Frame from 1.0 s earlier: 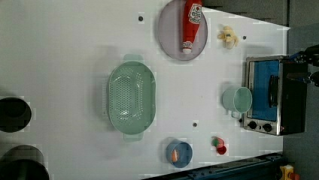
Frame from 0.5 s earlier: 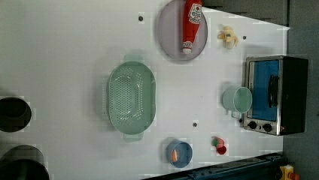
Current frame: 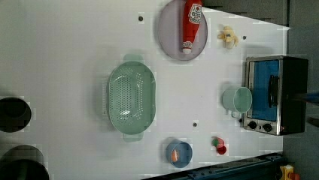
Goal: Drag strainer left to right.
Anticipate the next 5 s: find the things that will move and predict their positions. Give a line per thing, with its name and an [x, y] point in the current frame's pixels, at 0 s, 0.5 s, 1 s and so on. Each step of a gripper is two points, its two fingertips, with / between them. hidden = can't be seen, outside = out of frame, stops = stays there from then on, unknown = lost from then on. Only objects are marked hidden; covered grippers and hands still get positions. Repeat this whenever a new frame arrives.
green oval strainer: [131, 98] [131, 98] [131, 98] [131, 98] [132, 98] [135, 97] [144, 95] [157, 96] [169, 97] [184, 99] [196, 98]
black two-finger gripper: [292, 97]/[305, 124] [181, 99]/[200, 119] [138, 99]/[151, 125] [130, 94]/[137, 119] [139, 89]/[144, 112] [144, 83]/[148, 106] [152, 82]/[155, 105] [164, 84]/[166, 107] [175, 86]/[177, 108] [186, 89]/[189, 109] [196, 87]/[199, 107]

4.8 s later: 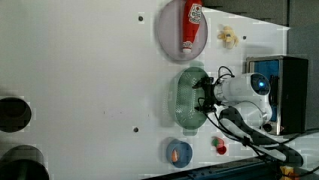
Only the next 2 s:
green oval strainer: [191, 98] [203, 97] [206, 97] [210, 98] [213, 98]
black two-finger gripper: [192, 88]/[195, 108] [203, 87]/[207, 107] [218, 90]/[224, 112] [232, 93]/[242, 117] [244, 95]/[257, 121]

